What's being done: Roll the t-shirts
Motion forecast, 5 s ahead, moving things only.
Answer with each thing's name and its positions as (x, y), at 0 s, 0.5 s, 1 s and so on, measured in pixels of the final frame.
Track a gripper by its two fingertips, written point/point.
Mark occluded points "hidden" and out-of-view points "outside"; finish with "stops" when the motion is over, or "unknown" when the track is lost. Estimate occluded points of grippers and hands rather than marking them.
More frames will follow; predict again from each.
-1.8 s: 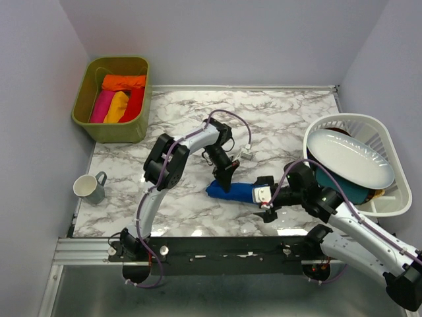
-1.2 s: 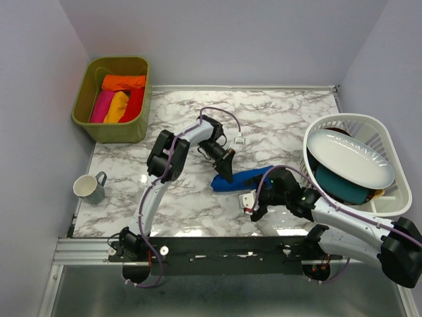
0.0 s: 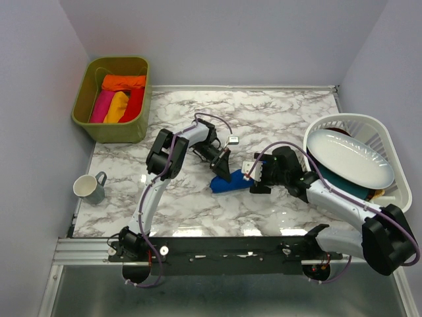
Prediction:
rolled blue t-shirt: (241, 179) (237, 180) (231, 180) (230, 181) (228, 183) (230, 181) (231, 178) (231, 183) (231, 184) (231, 180) (234, 171)
robot's left gripper: (230, 181)/(230, 181) (226, 182)/(226, 182) (220, 184)/(220, 184) (219, 185)/(219, 185) (205, 174)/(206, 176) (223, 181)/(222, 195) (232, 173)/(231, 187) (238, 165)/(235, 187) (235, 176)/(230, 196) (234, 172)/(231, 190) (236, 175)/(236, 178)
robot's right gripper: (253, 183)/(256, 161) (255, 190)/(252, 168) (254, 182)/(252, 163) (251, 183)/(249, 174) (246, 182)/(246, 181) stops

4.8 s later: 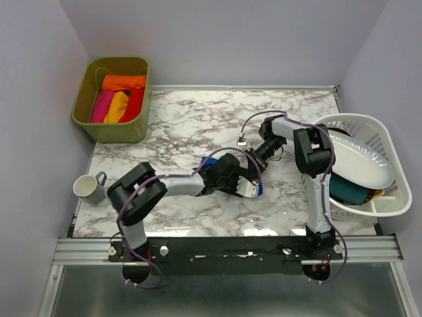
rolled blue t-shirt: (233, 176) (232, 167) (199, 143) (134, 90) (106, 82) (99, 87) (99, 95) (99, 102) stops
robot's left gripper: (236, 171)/(233, 183) (237, 172)/(236, 175) (201, 128)/(202, 132) (136, 86)/(138, 88) (99, 77)/(101, 79) (93, 78)/(95, 80) (97, 100)/(99, 102) (92, 98)/(103, 111) (98, 96)/(112, 110) (105, 93)/(119, 105) (141, 70)/(162, 82)
robot's right gripper: (248, 182)/(249, 182) (253, 171)/(257, 169) (267, 156)/(274, 141) (268, 162)/(276, 149) (269, 153)/(279, 142) (270, 155)/(280, 144) (269, 155)/(279, 145) (271, 155)/(281, 145) (271, 153)/(282, 142) (273, 153)/(284, 142) (276, 119)/(293, 107)

